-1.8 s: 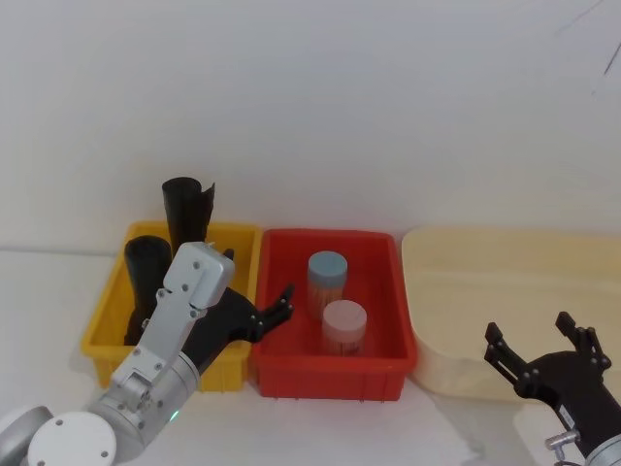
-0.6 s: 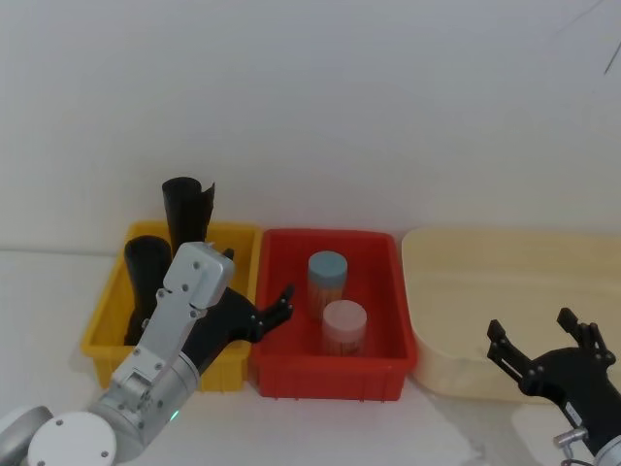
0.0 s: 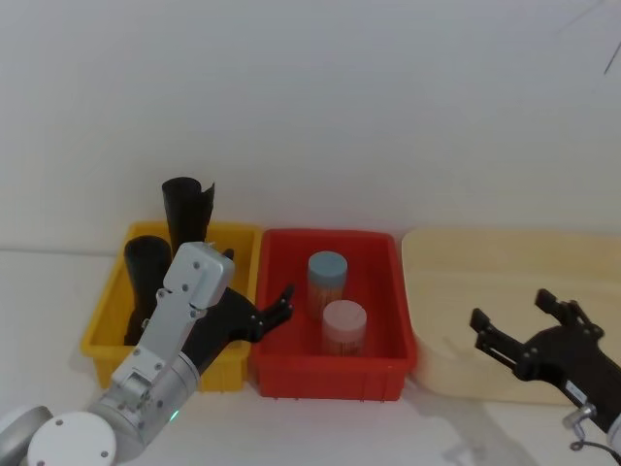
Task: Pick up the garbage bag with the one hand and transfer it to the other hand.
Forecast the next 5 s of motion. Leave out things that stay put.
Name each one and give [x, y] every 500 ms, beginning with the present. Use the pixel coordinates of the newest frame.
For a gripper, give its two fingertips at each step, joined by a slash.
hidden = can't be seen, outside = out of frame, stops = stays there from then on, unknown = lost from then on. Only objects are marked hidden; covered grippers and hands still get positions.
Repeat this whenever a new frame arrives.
pink-lidded toothpick jar: [343, 334] [343, 334] [343, 334] [343, 334] [343, 334] [343, 334] [342, 334] [346, 326] [366, 289] [398, 233] [455, 219]
robot's right gripper: [474, 315]/[536, 294] [414, 318]/[466, 286] [383, 325]/[428, 286] [360, 329]/[399, 287] [339, 337]/[375, 293] [327, 339]/[362, 295] [325, 337]/[353, 300] [327, 331]/[349, 302] [354, 279]/[378, 250] [384, 225]/[410, 198] [440, 214]/[468, 187]

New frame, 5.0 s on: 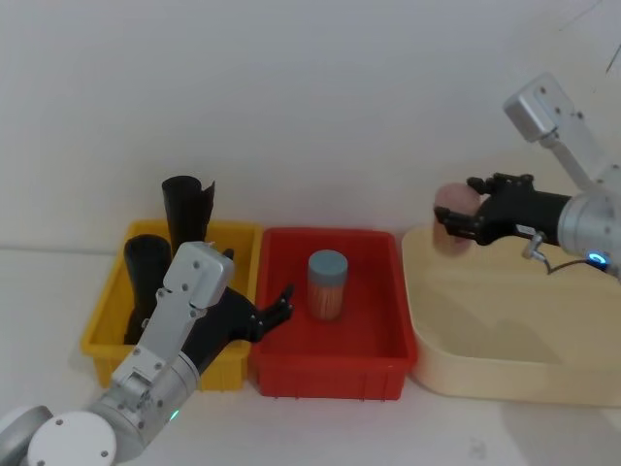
pink-lidded toothpick jar: [455, 219] [489, 310] [506, 319] [523, 329] [537, 337] stops
black garbage bag roll: [152, 297] [152, 297] [152, 297] [152, 297] [152, 297] [152, 297] [152, 297] [152, 297] [152, 297] [161, 295] [166, 291]
robot's left gripper: [236, 248]/[293, 284] [236, 248]/[293, 284] [236, 247]/[294, 283] [251, 240]/[308, 278] [219, 254]/[280, 288] [159, 276]/[226, 305] [109, 289]/[180, 314] [98, 256]/[166, 281] [128, 229]/[190, 255] [165, 230]/[207, 249] [179, 232]/[207, 244]
robot's right gripper: [440, 214]/[468, 187] [472, 252]/[507, 219] [480, 269]/[523, 229] [483, 273]/[526, 233] stops

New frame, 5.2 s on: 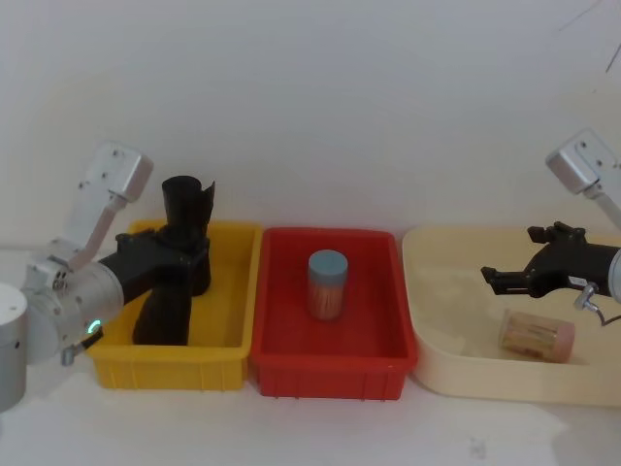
black garbage bag roll: [168, 289] [181, 221] [234, 191] [296, 206] [332, 215] [338, 217] stops
robot's left gripper: [181, 225]/[207, 237] [193, 152]/[216, 162] [244, 122]/[267, 132] [319, 139]/[340, 149] [350, 147]/[370, 156] [360, 149]/[380, 159] stops
robot's right gripper: [485, 274]/[528, 234] [485, 274]/[528, 234] [485, 274]/[528, 234] [483, 273]/[525, 233] [442, 261]/[480, 220] [384, 249]/[418, 213] [351, 259]/[381, 229] [333, 264]/[362, 237] [331, 248]/[360, 223] [327, 245]/[356, 220] [324, 243]/[352, 218]

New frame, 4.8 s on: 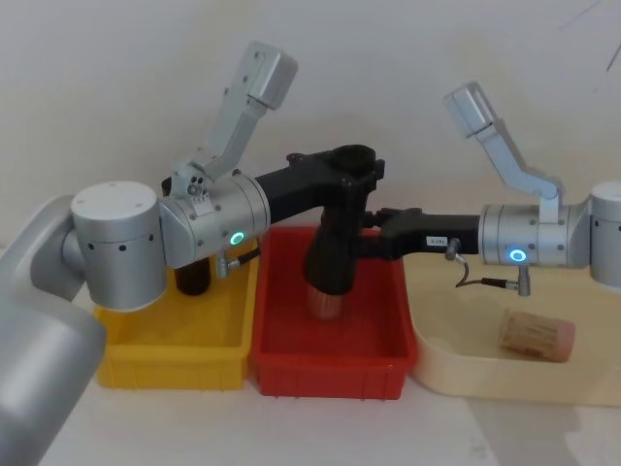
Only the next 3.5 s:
black garbage bag roll: [341, 220] [342, 219] [344, 216] [352, 212] [396, 216] [453, 230] [503, 251] [543, 267]
robot's left gripper: [363, 150]/[383, 160] [363, 150]/[383, 160] [363, 150]/[383, 160] [359, 147]/[390, 162] [348, 142]/[400, 168] stops
robot's right gripper: [326, 244]/[355, 219] [320, 242]/[348, 217] [321, 236]/[339, 221] [326, 232]/[344, 218] [367, 228]/[387, 214] [446, 228]/[469, 217] [525, 229]/[560, 216] [553, 232]/[601, 216]

